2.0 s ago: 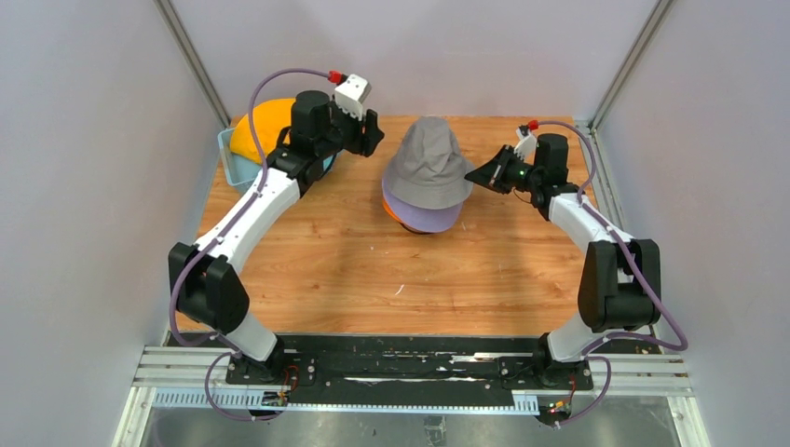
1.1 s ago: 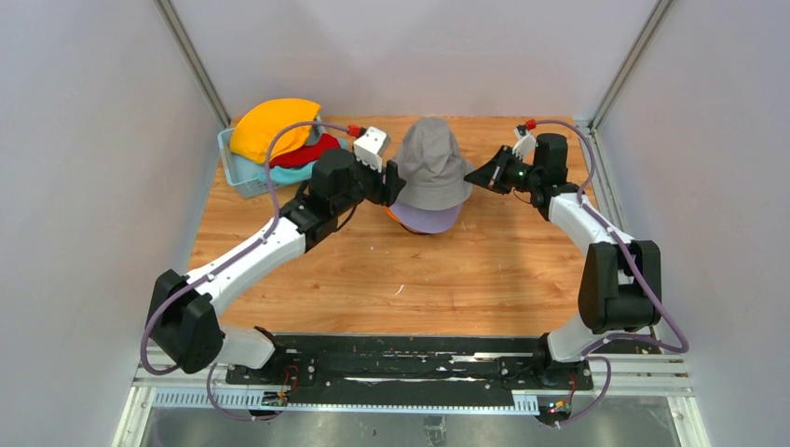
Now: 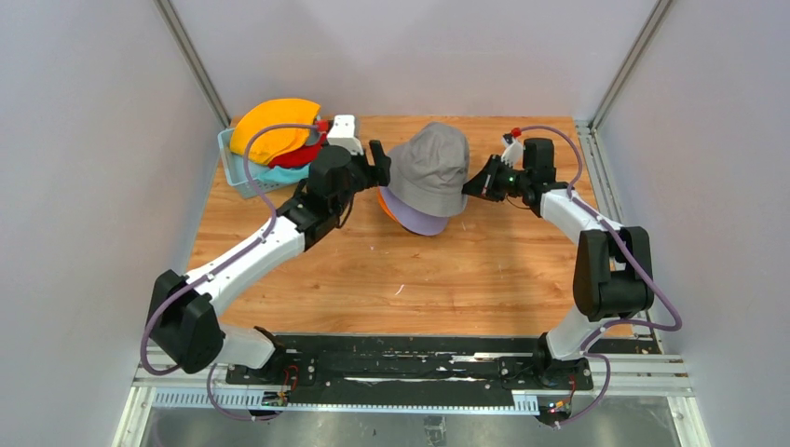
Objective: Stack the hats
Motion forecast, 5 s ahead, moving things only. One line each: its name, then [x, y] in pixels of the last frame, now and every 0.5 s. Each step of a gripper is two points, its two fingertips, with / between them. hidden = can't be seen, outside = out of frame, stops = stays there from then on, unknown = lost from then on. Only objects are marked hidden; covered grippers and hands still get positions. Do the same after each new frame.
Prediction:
robot's left gripper: [359, 157]/[389, 157] [372, 176]/[393, 170] [380, 193]/[397, 185] [386, 189]/[401, 182] [393, 186]/[393, 186] [391, 198]/[391, 198] [389, 201]/[389, 201] [385, 202]/[385, 202] [383, 198]/[384, 198] [355, 186]/[364, 182] [358, 145]/[373, 137]
robot's right gripper: [460, 190]/[460, 191] [460, 190]/[460, 190] [460, 190]/[460, 190] [460, 190]/[460, 190] [460, 190]/[460, 190] [458, 197]/[459, 198] [461, 193]/[461, 193] [461, 182]/[461, 182] [456, 176]/[457, 176] [455, 153]/[458, 154] [452, 146]/[455, 147]

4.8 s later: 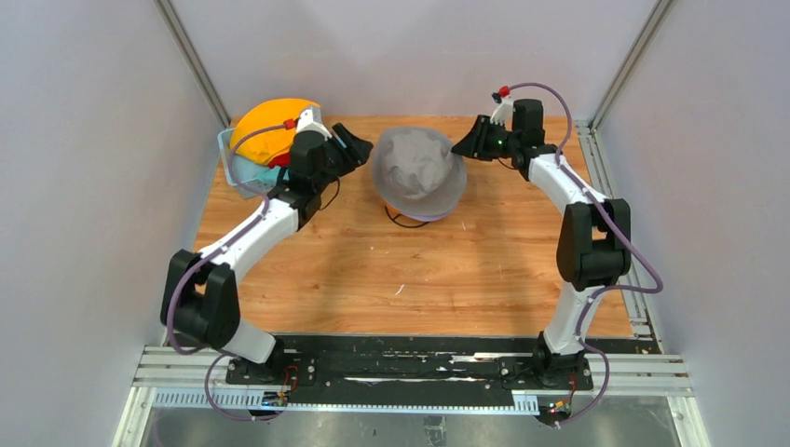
robot's left gripper: [354, 151]/[369, 143] [360, 149]/[373, 140] [371, 131]/[380, 124] [379, 136]/[385, 131] [384, 138]/[389, 134] [387, 138]/[387, 138] [386, 148]/[386, 148] stops
robot's right gripper: [452, 149]/[458, 151] [453, 146]/[453, 146] [453, 142]/[457, 143] [460, 144]/[464, 146] [460, 144]/[464, 145] [460, 145]/[464, 146] [460, 145]/[464, 146] [459, 157]/[465, 161] [457, 168]/[463, 176] [460, 179]/[460, 180] [460, 190]/[460, 190]

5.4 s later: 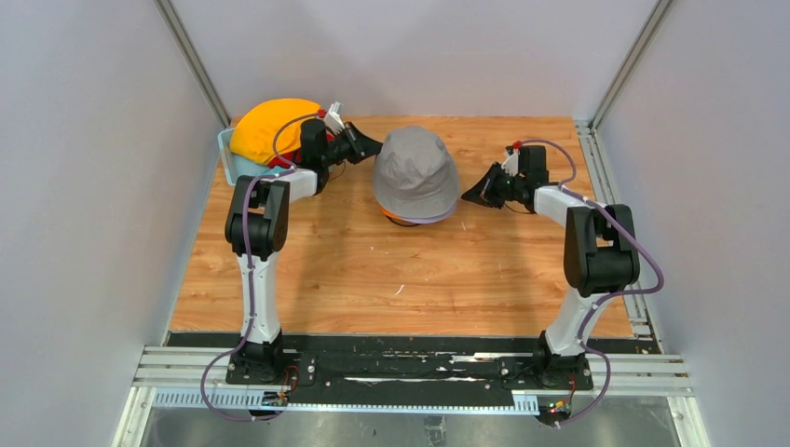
red bucket hat: [302, 151] [302, 151] [302, 151] [302, 151] [301, 147] [296, 126] [322, 88] [350, 96] [364, 101] [360, 102] [357, 111]
robot's left gripper: [385, 146]/[385, 146] [356, 124]/[365, 119] [291, 119]/[310, 110] [280, 163]/[299, 154] [292, 162]/[292, 162] [274, 88]/[274, 88] [298, 61]/[298, 61] [333, 65]/[333, 65] [341, 72]/[341, 72] [332, 69]/[332, 69] [335, 88]/[335, 88]
robot's right gripper: [462, 197]/[462, 197] [476, 154]/[489, 160] [475, 144]/[488, 148] [472, 145]/[484, 149] [471, 144]/[484, 147] [468, 136]/[480, 137] [437, 118]/[442, 112] [408, 106]/[406, 99] [395, 111]/[393, 106] [388, 107]/[388, 107] [379, 103]/[379, 103]

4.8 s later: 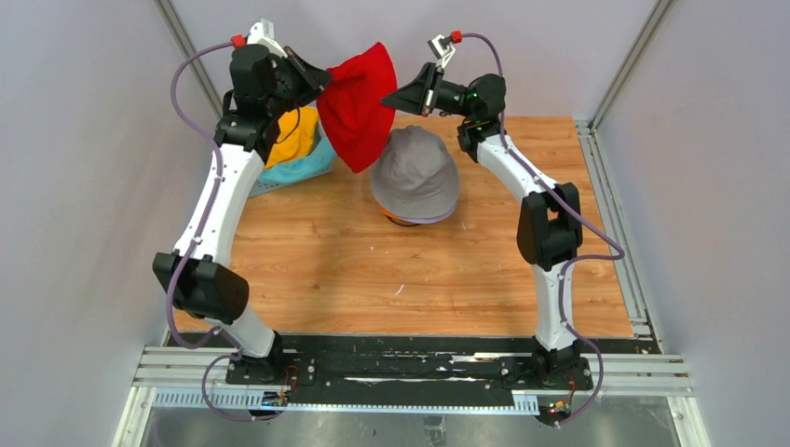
red bucket hat: [357, 106] [359, 118] [366, 128] [383, 140] [402, 154] [417, 164] stops
robot's left gripper: [329, 74]/[329, 74] [335, 92]/[335, 92] [338, 97]/[338, 97] [371, 103]/[377, 101] [368, 115]/[391, 109] [338, 133]/[364, 125] [345, 135]/[369, 128] [368, 138]/[387, 132] [368, 151]/[383, 143] [381, 150]/[387, 146] [379, 151]/[379, 151]
robot's right gripper: [381, 100]/[381, 100] [379, 109]/[379, 109] [385, 121]/[385, 121] [418, 131]/[418, 132] [452, 158]/[452, 158] [450, 178]/[450, 178] [450, 171]/[451, 172] stops

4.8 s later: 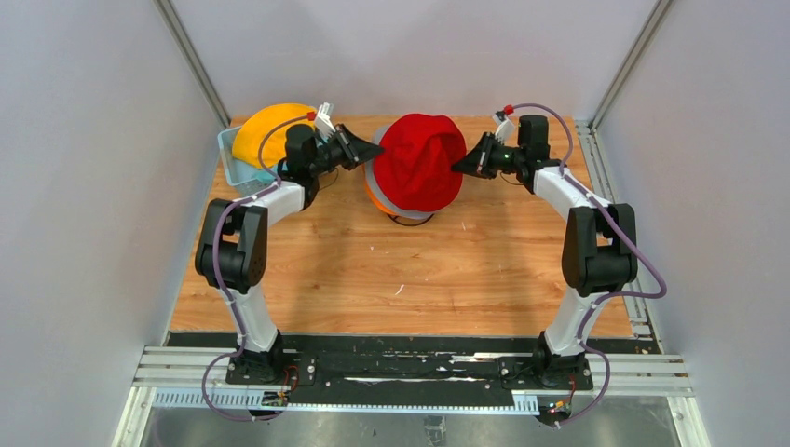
red bucket hat: [418, 162] [415, 161] [411, 159] [409, 156] [406, 155] [401, 151] [409, 153] [419, 158] stops
robot's left gripper: [384, 149]/[384, 149] [372, 151]/[372, 151] [373, 151]/[373, 151] [371, 151]/[371, 151] [370, 152]/[370, 152] [374, 140]/[374, 140] [391, 127]/[391, 127] [401, 135]/[410, 133] [356, 127]/[372, 121] [340, 147]/[355, 140] [344, 159]/[359, 152]
robot's right gripper: [451, 168]/[452, 168] [448, 163]/[449, 164] [445, 163]/[446, 163] [442, 162]/[442, 163] [436, 165]/[436, 165] [431, 172]/[431, 172] [425, 183]/[426, 183] [431, 197]/[446, 203] [468, 165]/[486, 171] [464, 144]/[473, 150] [462, 140]/[467, 144]

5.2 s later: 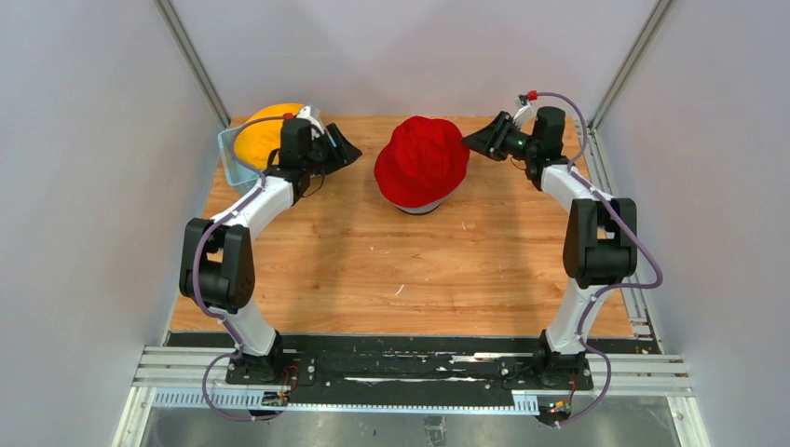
robot's left gripper: [345, 159]/[360, 152] [347, 161]/[362, 154] [361, 171]/[373, 164] [372, 172]/[379, 164] [378, 165]/[378, 165] [379, 156]/[379, 156] [367, 155]/[368, 151] [329, 117]/[338, 110] [298, 154]/[315, 149] [298, 170]/[316, 166] [307, 161]/[307, 161]
robot's right gripper: [461, 141]/[466, 145] [458, 146]/[462, 150] [460, 148]/[460, 148] [459, 152]/[459, 152] [459, 153]/[459, 153] [458, 161]/[458, 161] [458, 152]/[462, 157] [477, 130]/[490, 135] [479, 136]/[493, 139] stops

